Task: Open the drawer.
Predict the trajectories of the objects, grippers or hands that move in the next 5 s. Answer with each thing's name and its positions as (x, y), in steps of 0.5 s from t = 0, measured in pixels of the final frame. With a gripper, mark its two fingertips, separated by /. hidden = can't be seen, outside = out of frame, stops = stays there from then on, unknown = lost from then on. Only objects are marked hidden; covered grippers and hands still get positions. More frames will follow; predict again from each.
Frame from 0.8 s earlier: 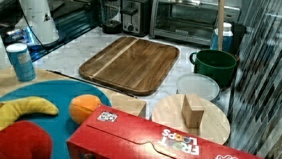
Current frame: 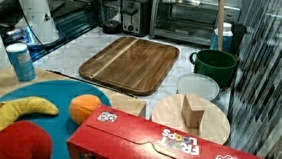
wooden drawer with black handle: (67, 115) (67, 115) (67, 115) (67, 115) (67, 115) (67, 115) (67, 115) (67, 115) (67, 115) (69, 112) (71, 110)
black robot gripper: outside (127, 19)/(144, 12) (117, 33)/(134, 26) (106, 46)/(125, 38) (97, 57)/(116, 49) (99, 76)/(118, 66) (99, 88)/(117, 78) (93, 92)/(112, 82) (87, 96)/(107, 87) (92, 92)/(112, 83) (96, 88)/(117, 80)

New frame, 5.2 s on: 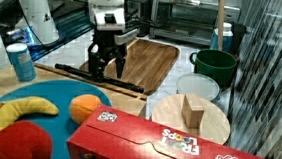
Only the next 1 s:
wooden drawer with black handle: (71, 109) (84, 97) (96, 84)
black robot gripper: (98, 87)/(119, 78) (109, 77)/(128, 70) (119, 68)/(136, 61)

